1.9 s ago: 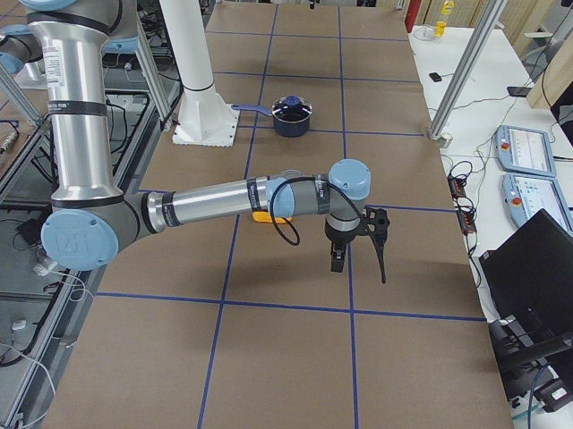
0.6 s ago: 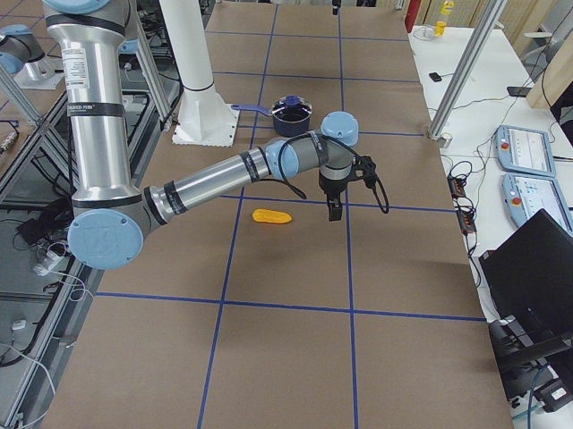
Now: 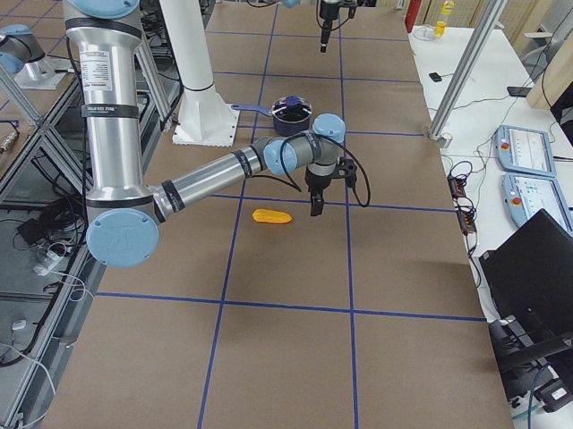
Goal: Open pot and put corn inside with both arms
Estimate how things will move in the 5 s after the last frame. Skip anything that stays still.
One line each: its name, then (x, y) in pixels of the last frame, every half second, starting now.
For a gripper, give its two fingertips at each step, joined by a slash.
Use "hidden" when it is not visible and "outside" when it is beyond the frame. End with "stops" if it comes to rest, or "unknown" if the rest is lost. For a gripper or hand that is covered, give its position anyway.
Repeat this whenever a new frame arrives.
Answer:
glass lid with blue knob: (292, 108) (292, 108) (292, 108) (292, 108) (292, 108) (292, 108) (292, 108) (292, 108) (295, 103) (302, 93) (309, 83)
robot's left gripper: (326, 42)/(324, 51) (319, 61)/(316, 72) (311, 76)/(306, 87) (309, 83)/(303, 94) (306, 91)/(300, 102) (302, 93)/(296, 104) (297, 96)/(292, 106) (295, 98)/(290, 107) (294, 99)/(290, 107) (298, 90)/(294, 97) (311, 72)/(307, 79)
robot's right gripper: (312, 192)/(314, 214) (291, 195)/(293, 216) (278, 202)/(280, 222) (272, 203)/(275, 223) (272, 202)/(274, 222) (272, 204)/(275, 223) (272, 206)/(275, 225) (273, 207)/(276, 226) (274, 207)/(277, 226) (277, 203)/(281, 222) (274, 206)/(277, 225)

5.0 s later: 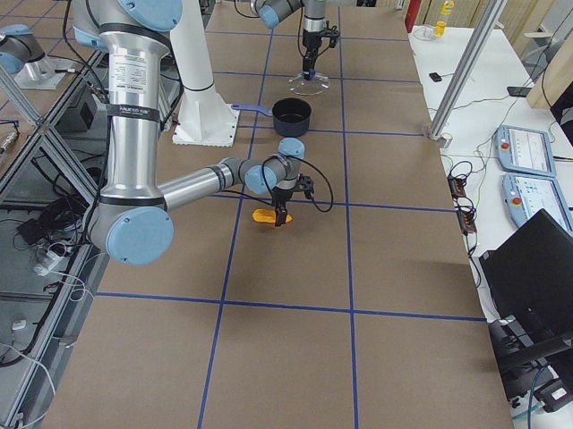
yellow corn cob: (272, 216) (272, 216) (273, 216) (274, 215) (279, 193) (287, 161) (295, 130) (290, 116) (284, 107) (284, 109) (290, 117)
glass lid with blue knob: (309, 83) (316, 76) (319, 73) (319, 73) (317, 70) (316, 64) (314, 59) (311, 57) (309, 58) (316, 63) (319, 63)
robot's left gripper: (311, 72)/(307, 79) (320, 63)/(316, 70) (321, 62)/(317, 69) (322, 62)/(318, 69) (322, 60)/(317, 66) (320, 54)/(314, 60) (318, 50)/(312, 56) (314, 43)/(307, 49) (313, 48)/(306, 53) (319, 54)/(314, 59) (322, 53)/(317, 58)
robot's right gripper: (274, 206)/(277, 225) (268, 209)/(271, 225) (263, 214)/(266, 224) (263, 215)/(265, 223) (275, 199)/(277, 208) (291, 164)/(293, 172) (289, 126)/(291, 133) (284, 106)/(285, 113) (277, 105)/(278, 112) stops

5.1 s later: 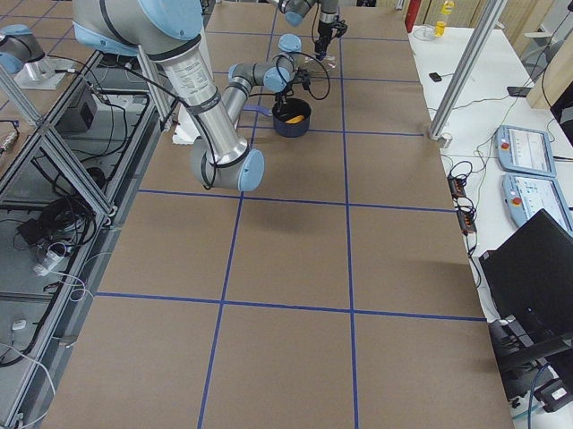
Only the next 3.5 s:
robot's left gripper: (323, 53)/(318, 58) (327, 54)/(322, 59) (329, 50)/(323, 56) (334, 29)/(328, 34) (330, 3)/(324, 7) outside stops
robot's right gripper: (277, 101)/(280, 114) (290, 96)/(293, 113) (306, 96)/(309, 113) (337, 110)/(339, 127) (377, 143)/(382, 162) (375, 187)/(382, 210) (337, 248)/(339, 278) (316, 269)/(316, 300)

